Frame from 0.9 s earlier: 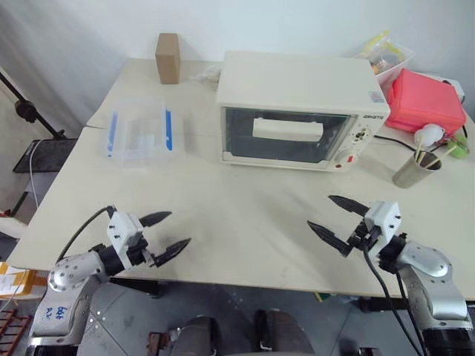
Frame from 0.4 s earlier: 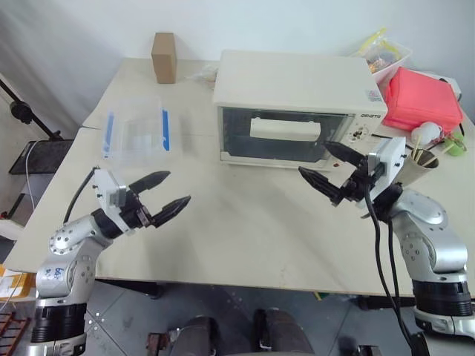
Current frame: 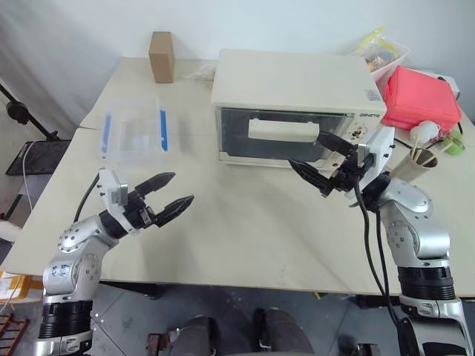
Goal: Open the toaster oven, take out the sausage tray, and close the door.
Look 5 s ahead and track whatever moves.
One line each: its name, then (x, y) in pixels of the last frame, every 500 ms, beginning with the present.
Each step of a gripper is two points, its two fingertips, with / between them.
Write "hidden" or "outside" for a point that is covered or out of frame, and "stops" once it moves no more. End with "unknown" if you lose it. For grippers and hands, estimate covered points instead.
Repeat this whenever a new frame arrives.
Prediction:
glass toaster oven door: (281, 137) (281, 167) (283, 171) (277, 179) (272, 188) (271, 190) (271, 189) (270, 185) (278, 188) (269, 185) (277, 186)
metal baking tray: hidden (275, 120) (276, 120) (275, 120) (274, 119) (273, 119) (274, 120) (278, 128) (288, 151) (298, 186) (283, 168)
red sausage: hidden hidden hidden hidden hidden hidden hidden (286, 128) (295, 142) (306, 169) (289, 148)
left gripper: (176, 173)/(194, 195) (187, 131)/(201, 143) (236, 140)/(238, 145) (225, 156)/(232, 165) (214, 171)/(225, 184) (207, 174)/(222, 191) (222, 142)/(240, 161) (233, 120)/(248, 135) (240, 119)/(252, 132) (229, 134)/(237, 144) (235, 154)/(237, 156)
right gripper: (315, 133)/(288, 159) (309, 182)/(284, 214) (310, 187)/(287, 220) (306, 161)/(280, 193) (301, 136)/(272, 167) (277, 119)/(263, 141) (266, 125)/(263, 133) (265, 136)/(265, 140) (275, 162)/(275, 167) (284, 197)/(285, 202) (269, 184)/(270, 188)

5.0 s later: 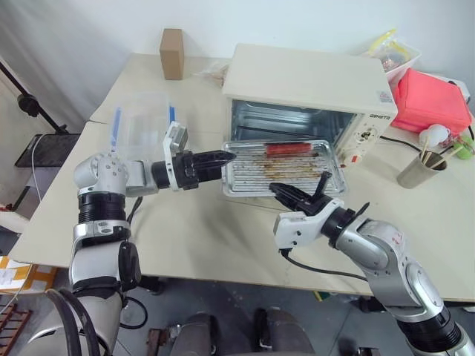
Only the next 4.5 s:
glass toaster oven door: (277, 186) (277, 186) (277, 186) (277, 187) (275, 186) (279, 157) (292, 137) (296, 134) (299, 137) (285, 135)
metal baking tray: (283, 168) (276, 165) (269, 161) (205, 177) (163, 185) (150, 188) (202, 199) (263, 216) (288, 220) (275, 220)
red sausage: (289, 148) (281, 145) (272, 142) (211, 161) (184, 188) (163, 185) (207, 196) (272, 223) (304, 242) (298, 237)
left gripper: (235, 154)/(237, 156) (239, 161)/(240, 163) (243, 167)/(243, 170) (183, 185)/(184, 187) (151, 198)/(152, 201) (142, 201)/(144, 204) (183, 208)/(184, 211) (241, 217)/(241, 220) (266, 217)/(264, 219) (244, 215)/(237, 218)
right gripper: (269, 184)/(270, 188) (267, 182)/(266, 191) (264, 179)/(261, 194) (336, 198)/(333, 203) (331, 209)/(330, 213) (339, 169)/(337, 173) (349, 195)/(338, 215) (364, 229)/(346, 266) (376, 245)/(354, 279) (376, 245)/(353, 279)

